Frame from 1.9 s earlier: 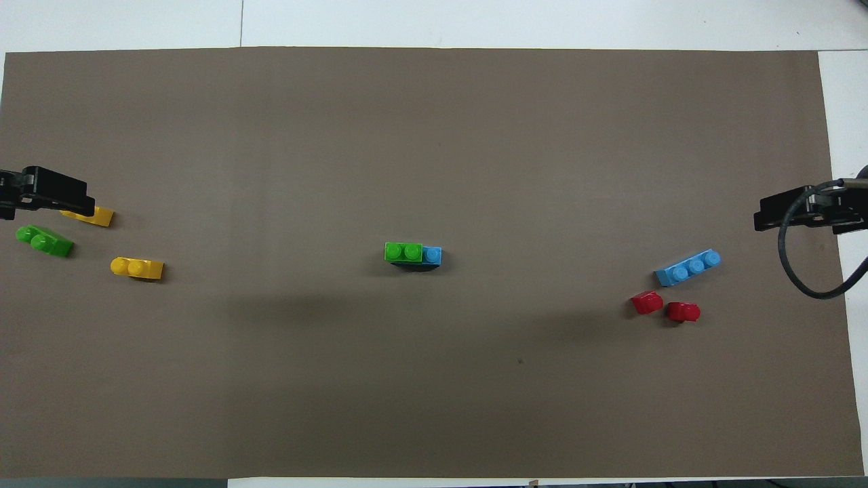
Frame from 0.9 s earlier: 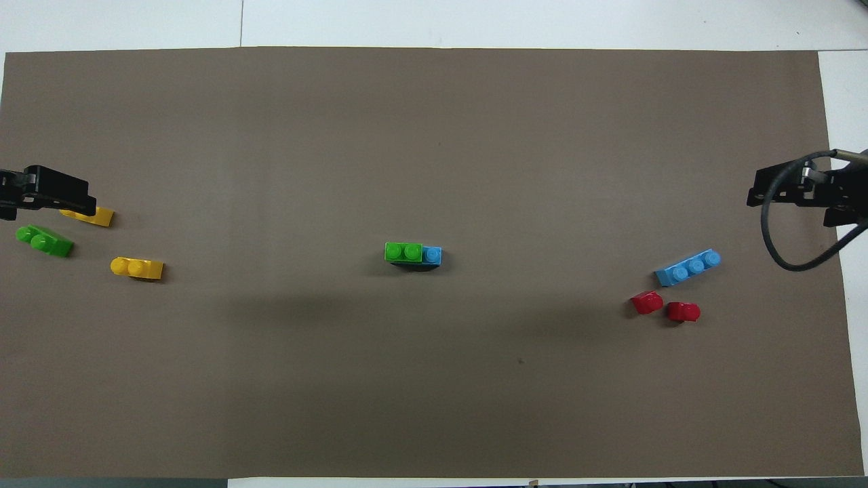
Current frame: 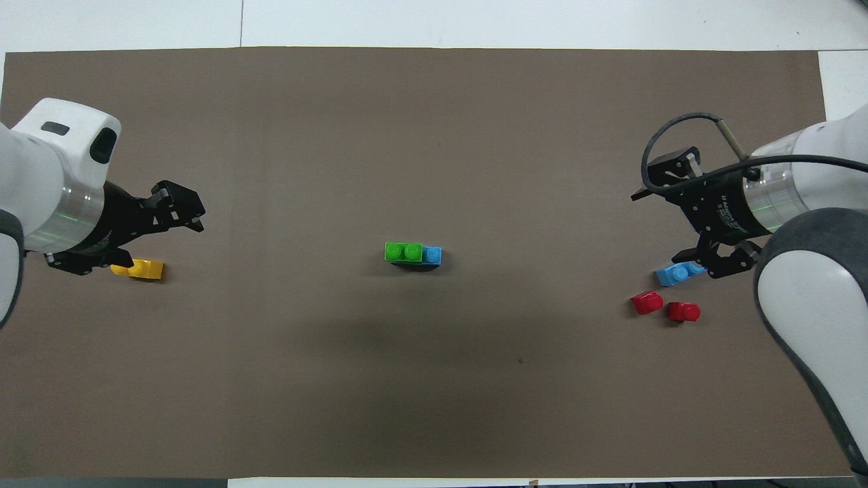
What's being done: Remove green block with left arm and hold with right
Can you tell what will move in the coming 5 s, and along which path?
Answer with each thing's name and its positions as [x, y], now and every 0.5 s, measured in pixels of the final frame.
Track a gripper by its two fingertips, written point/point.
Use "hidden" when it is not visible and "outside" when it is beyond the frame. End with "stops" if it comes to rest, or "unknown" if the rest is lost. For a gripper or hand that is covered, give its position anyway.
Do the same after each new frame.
robot's left gripper: [190, 222]/[125, 254] [226, 218]/[181, 271] [250, 201]/[236, 267] [300, 228]/[300, 292] [349, 225]/[356, 284] [373, 225]/[382, 279] [377, 222]/[386, 274] [386, 227]/[395, 276] [386, 227]/[395, 276] [386, 228]/[395, 276] [395, 247]/[397, 265]
robot's right gripper: [678, 253]/[640, 197] [600, 259]/[581, 198] [522, 265]/[517, 208] [493, 275]/[488, 222] [473, 279]/[469, 229] [452, 282]/[450, 234] [444, 283]/[442, 236] [440, 281]/[438, 239] [437, 271]/[436, 248] stops

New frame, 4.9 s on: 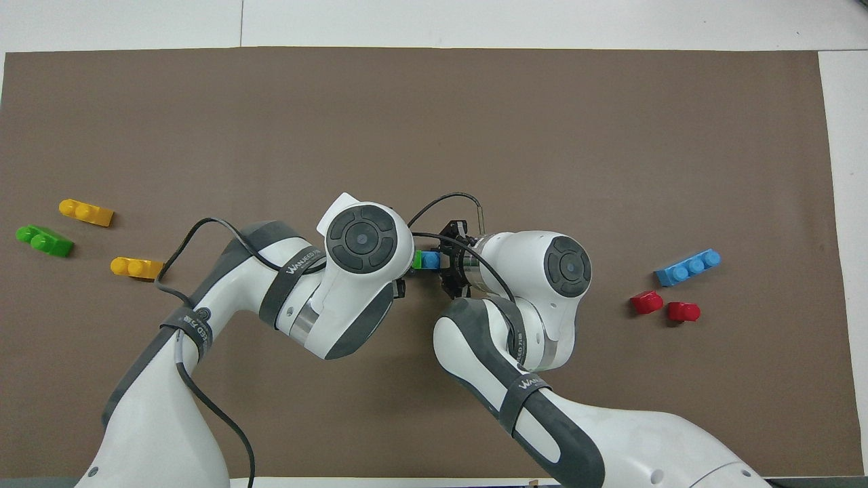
green brick: [404, 259] [404, 256] [370, 240] [313, 215] [240, 209] [197, 208] [185, 209] [181, 208] [176, 210] stops
long blue brick: [412, 260] [412, 256] [444, 231] [496, 193] [602, 204] [635, 216] [629, 220] stops
robot's left gripper: [393, 243]/[396, 267] [394, 246]/[397, 264] [378, 235]/[381, 254] [301, 204]/[302, 224] [230, 191]/[226, 211] [185, 193]/[178, 210] [185, 193]/[177, 208] [177, 192]/[169, 207] [182, 181]/[159, 213] [180, 171]/[152, 209] [170, 174]/[131, 206]
robot's right gripper: [438, 267]/[437, 250] [438, 265]/[437, 247] [439, 261]/[438, 244] [515, 203]/[513, 184] [662, 210]/[659, 191] [648, 224]/[644, 207] [650, 227]/[644, 201] [669, 224]/[659, 176] [736, 228]/[702, 182] [825, 252]/[758, 223] [841, 224]/[762, 224]

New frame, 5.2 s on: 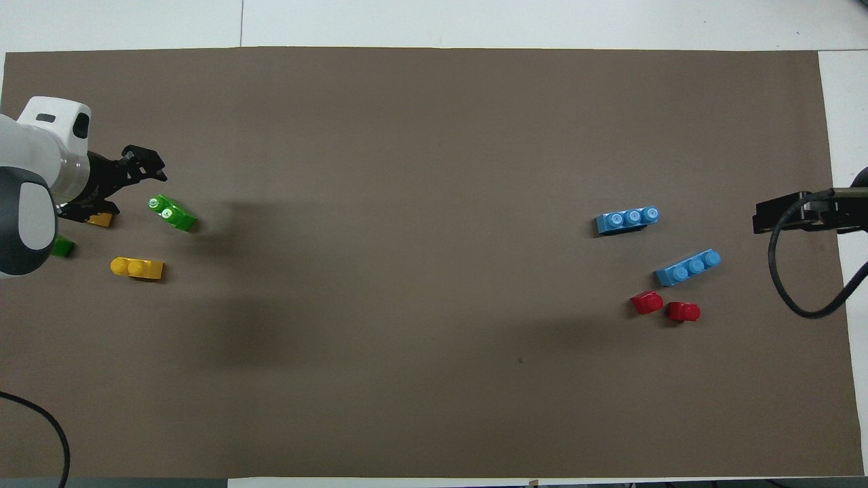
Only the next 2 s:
robot's left gripper: [156, 175]/[112, 205] [112, 187]/[52, 209] [90, 206]/[18, 216] [85, 211]/[10, 220] [85, 212]/[11, 220]

